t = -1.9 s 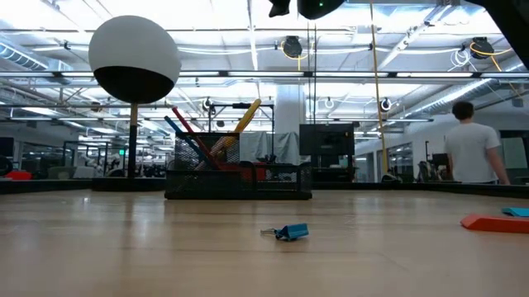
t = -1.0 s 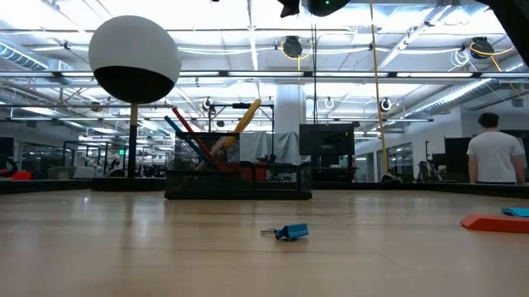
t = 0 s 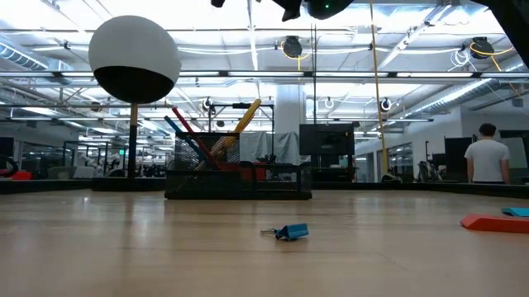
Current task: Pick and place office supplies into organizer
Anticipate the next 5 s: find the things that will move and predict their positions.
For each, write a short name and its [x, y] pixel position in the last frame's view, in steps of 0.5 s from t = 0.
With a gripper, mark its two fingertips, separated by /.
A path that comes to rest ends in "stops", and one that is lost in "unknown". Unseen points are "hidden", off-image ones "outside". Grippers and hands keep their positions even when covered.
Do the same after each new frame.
black pen: hidden hidden hidden hidden [194, 8] [191, 48] [207, 71] [208, 92] [209, 109] [208, 116] [208, 134]
robot's left gripper: outside outside outside outside outside [204, 34]/[204, 33] [220, 57]/[220, 56] [226, 81]/[225, 80] [225, 99]/[225, 98] [224, 104]/[224, 102] [225, 105]/[224, 100]

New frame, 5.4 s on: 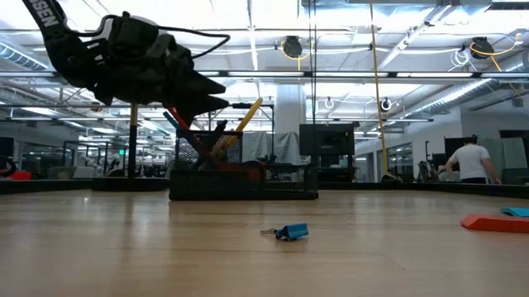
robot's left gripper: [229, 101]/[226, 89] [249, 57]/[245, 40] [260, 1]/outside outside outside outside outside outside outside outside outside
robot's right gripper: outside outside outside outside outside outside outside outside [424, 36]/[415, 60] [518, 116]/[502, 134] outside

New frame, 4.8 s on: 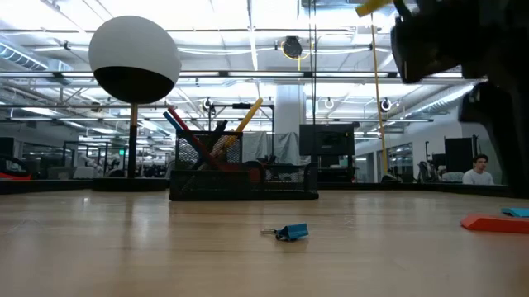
robot's right gripper: outside/[519, 172] [508, 187]/[499, 196] [507, 187]/[496, 196] outside/[524, 228] outside outside outside outside outside [514, 213]/[502, 214] [517, 252]/[505, 245]

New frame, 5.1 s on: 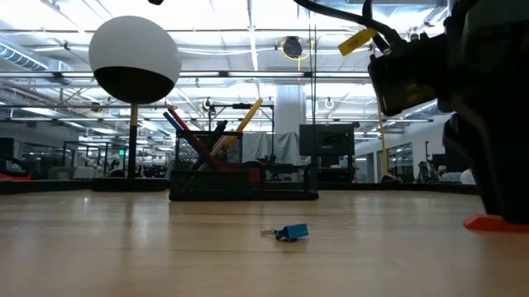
robot's right gripper: [513, 253]/[501, 246] [523, 252]/[518, 250] [501, 238]/[500, 237] [466, 209]/[466, 209] [478, 208]/[467, 212] outside/[507, 222] outside outside outside/[524, 225] outside/[506, 226] [527, 232]/[491, 226]

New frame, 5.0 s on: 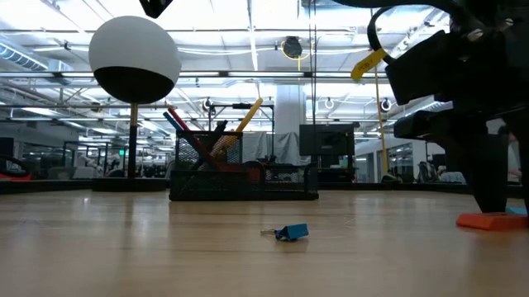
orange-red eraser: [492, 221] [491, 221] [486, 220] [483, 220] [470, 214] [415, 184] [360, 148] [299, 111] [265, 85] [250, 93] [236, 110]
robot's right gripper: [527, 232]/[491, 226] [507, 212]/[473, 208] [502, 210]/[467, 208] [501, 207]/[485, 207] [468, 194]/[456, 195] [432, 168]/[424, 170] [366, 135]/[363, 138] [307, 105]/[306, 109] [270, 78]/[271, 81] [261, 87]/[262, 89] [243, 110]/[245, 112]

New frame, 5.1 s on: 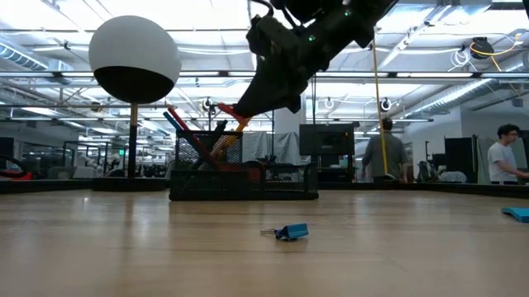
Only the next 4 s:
orange-red eraser: [233, 114] [227, 122] [225, 125] [221, 177] [218, 192] stops
robot's right gripper: [243, 113]/[245, 116] [235, 124]/[237, 126] [234, 123]/[236, 125] [231, 120]/[237, 125] [224, 109]/[230, 119] [223, 67]/[228, 81] [284, 73]/[289, 82] [336, 90]/[344, 94] [376, 98]/[384, 102]

